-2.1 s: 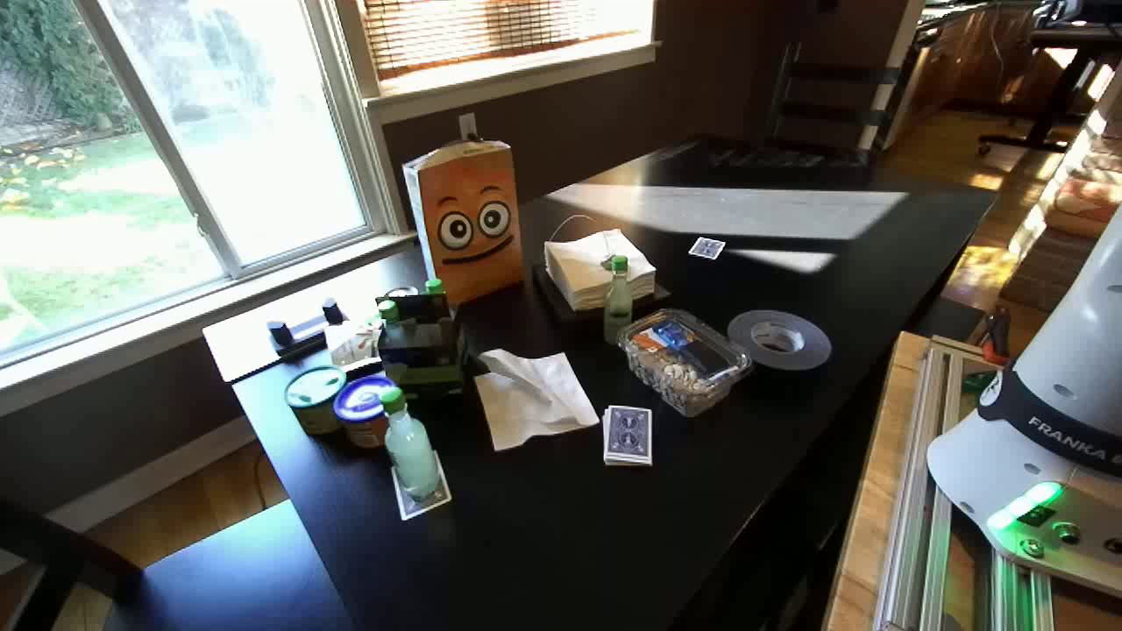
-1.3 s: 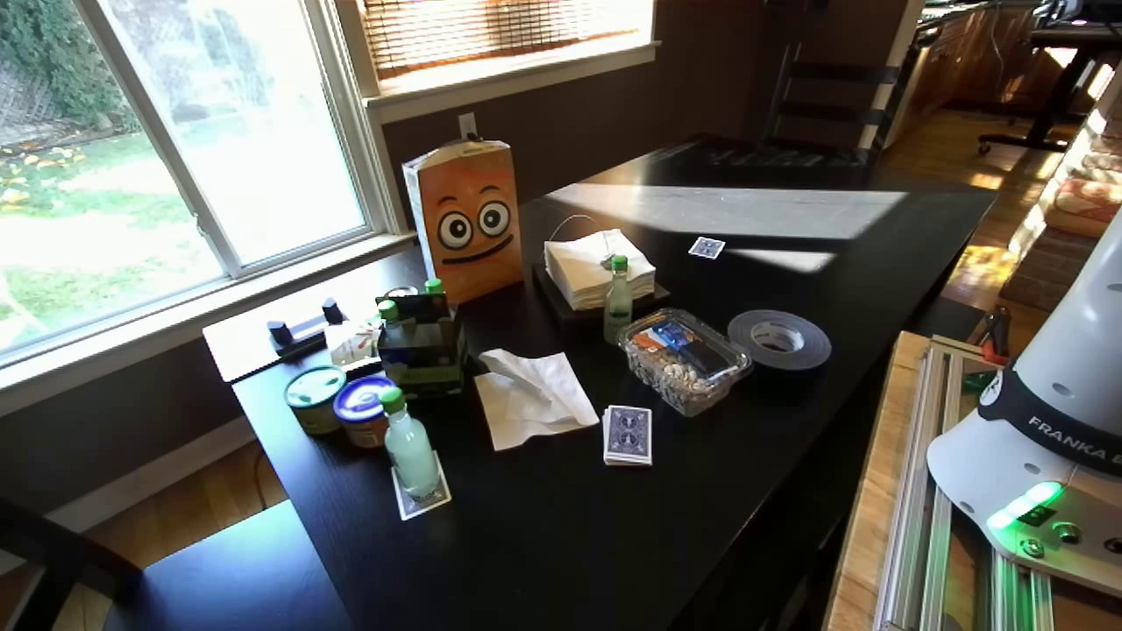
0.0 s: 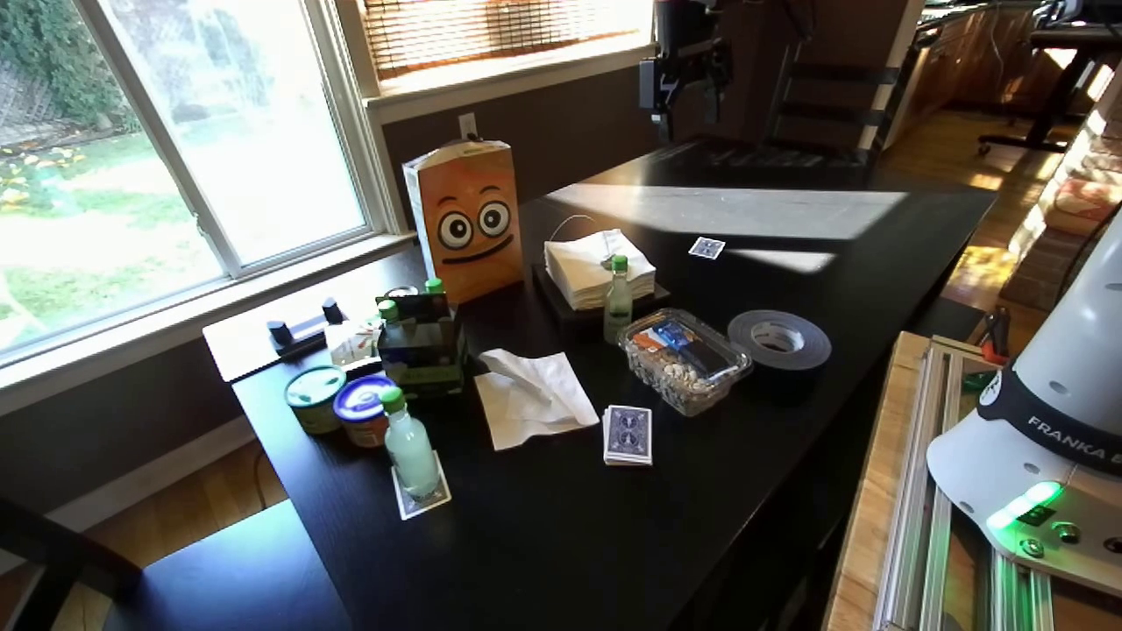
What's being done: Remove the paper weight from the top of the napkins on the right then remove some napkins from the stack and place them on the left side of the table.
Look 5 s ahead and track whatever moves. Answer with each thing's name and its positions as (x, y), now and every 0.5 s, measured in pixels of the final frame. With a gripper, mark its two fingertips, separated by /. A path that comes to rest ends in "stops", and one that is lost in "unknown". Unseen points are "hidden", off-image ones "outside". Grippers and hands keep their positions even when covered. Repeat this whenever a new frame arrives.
small metal paper weight: (612, 263) (612, 263) (612, 263) (612, 263) (612, 263) (612, 263) (612, 263) (604, 262) (587, 265) (565, 273) (544, 281)
gripper: (712, 121)/(669, 139) (653, 176)/(612, 186) (643, 243)/(605, 256) (642, 249)/(604, 262) (632, 253)/(595, 267) (632, 253)/(595, 266) (628, 258)/(601, 268) (620, 261)/(602, 268) (588, 258)/(569, 264) (559, 261)/(540, 268) (558, 284)/(540, 293)

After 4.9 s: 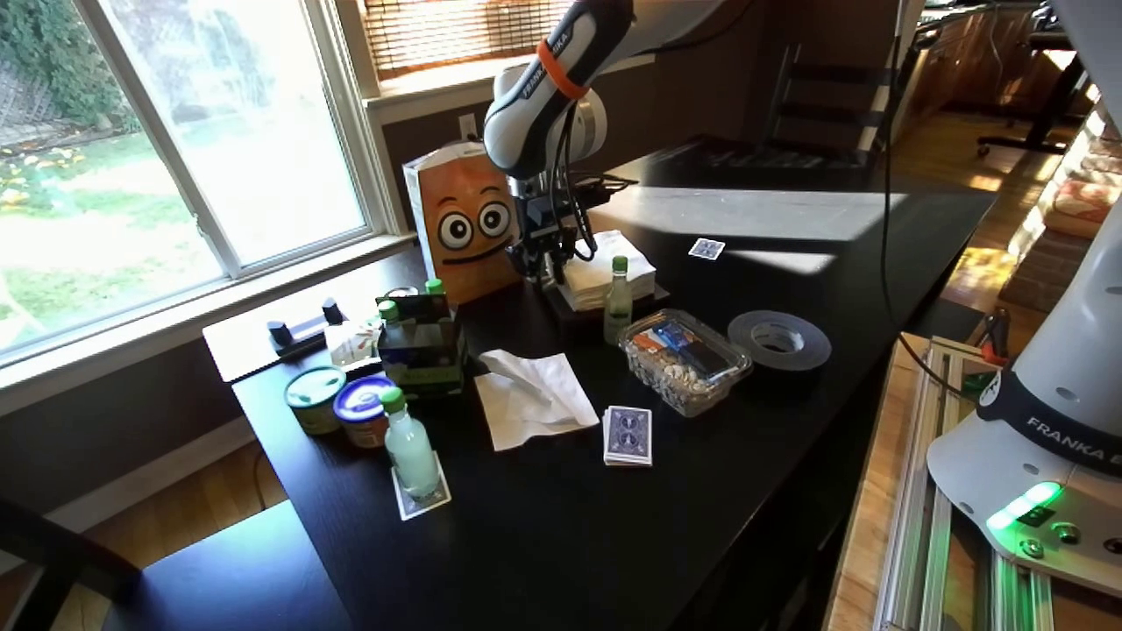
small metal paper weight: (547, 280) (529, 289) (519, 308) (511, 311) (503, 313) stops
gripper: (560, 281)/(541, 290) (543, 289)/(525, 296) (538, 308)/(520, 316) (540, 305)/(509, 318) (558, 276)/(520, 290) (578, 248)/(536, 260) (594, 245)/(552, 257) (593, 244)/(552, 256) (588, 253)/(556, 262) (584, 256)/(559, 263) (574, 261)/(571, 262)

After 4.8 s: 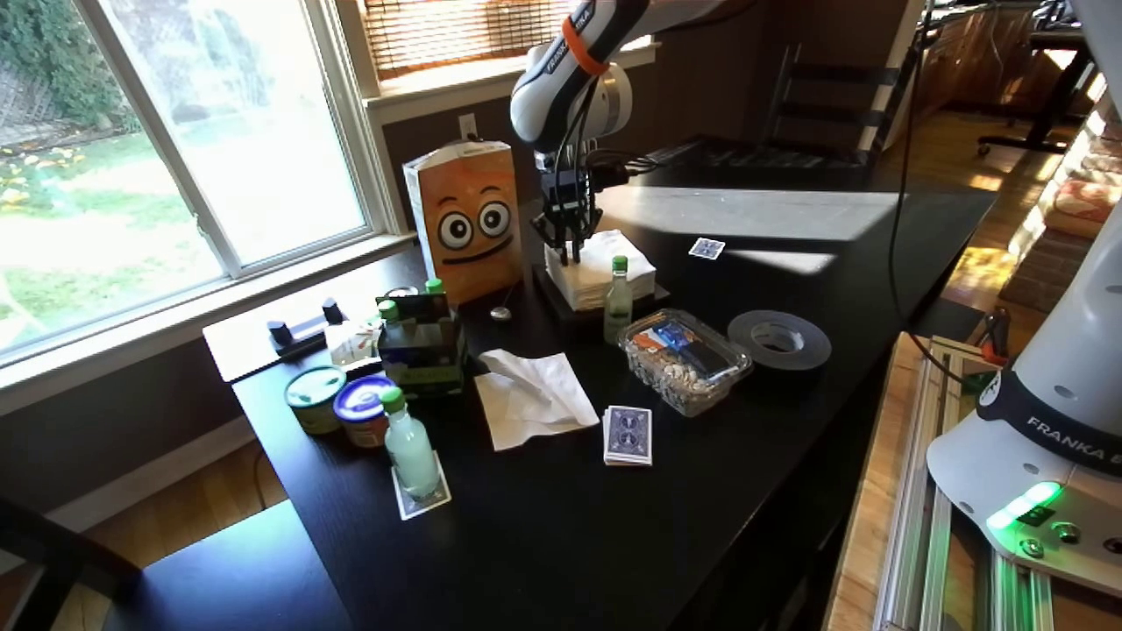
gripper: (578, 260)/(566, 263) (571, 261)/(571, 261) (565, 240)/(565, 240) (572, 243)/(558, 247) (586, 254)/(551, 263) (587, 255)/(548, 264) (586, 256)/(549, 264) (582, 257)/(556, 263) (578, 259)/(561, 263) (575, 258)/(561, 261) (568, 258)/(567, 258)

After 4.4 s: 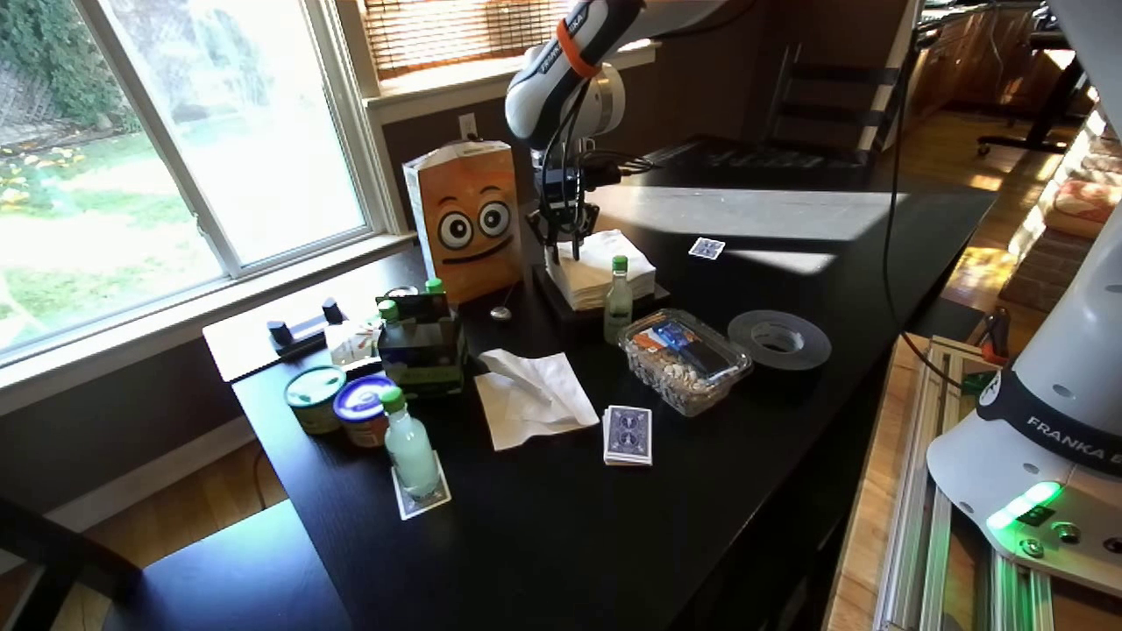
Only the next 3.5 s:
folded white napkins: (598, 258) (587, 259) (576, 260) (564, 262) (552, 300) (560, 318) (533, 354) (528, 400)
gripper: (578, 257)/(558, 261) (569, 259)/(567, 260) (556, 242)/(554, 242) (529, 247)/(528, 247) (536, 304)/(535, 304) (554, 317)/(553, 318) (521, 347)/(520, 348) (524, 371)/(515, 382)

